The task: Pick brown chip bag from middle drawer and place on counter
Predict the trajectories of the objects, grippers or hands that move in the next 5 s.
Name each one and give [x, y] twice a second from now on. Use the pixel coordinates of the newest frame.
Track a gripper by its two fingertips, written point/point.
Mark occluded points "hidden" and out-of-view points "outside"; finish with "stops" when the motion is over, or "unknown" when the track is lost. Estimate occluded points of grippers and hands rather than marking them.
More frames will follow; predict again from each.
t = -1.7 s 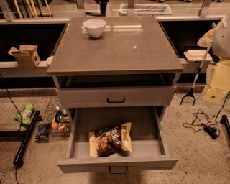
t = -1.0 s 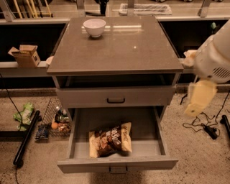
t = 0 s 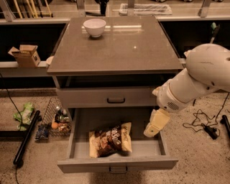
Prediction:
brown chip bag: [110, 140] [110, 140] [110, 140] [110, 140] [110, 140] [110, 140] [110, 140] [110, 140] [110, 141] [113, 140] [120, 137]
robot gripper with yellow fingers: [147, 135]/[153, 93] [136, 145]/[143, 108] [130, 148]/[137, 114] [127, 149]/[133, 116] [124, 150]/[129, 119] [122, 148]/[126, 118] [120, 147]/[122, 119] [119, 145]/[121, 121] [121, 141]/[122, 126] [124, 137]/[124, 129] [129, 132]/[129, 128]

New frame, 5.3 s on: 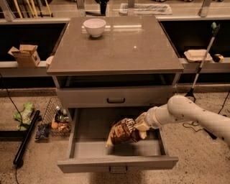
brown chip bag: [126, 132] [129, 129] [138, 120] [150, 109] [153, 106] [166, 84] [179, 61] [174, 52] [175, 47] [168, 36] [160, 32]
robot gripper with yellow fingers: [135, 127]/[135, 123] [138, 124]/[138, 120] [148, 115]/[148, 110] [158, 100]/[158, 95] [159, 96]/[159, 91] [171, 68]/[170, 62] [182, 40]/[181, 33] [182, 33]/[182, 27] [181, 29]/[181, 22] [175, 17]/[176, 12] [166, 15]/[167, 10]

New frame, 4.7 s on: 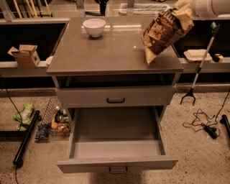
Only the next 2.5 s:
brown chip bag: [166, 32] [156, 32] [148, 36] [141, 39] [139, 41] [138, 42]
robot gripper with yellow fingers: [173, 14]/[174, 8] [163, 16]/[164, 11] [155, 22]/[157, 17] [151, 28]/[153, 23] [149, 35]/[158, 20] [149, 42]/[167, 12]

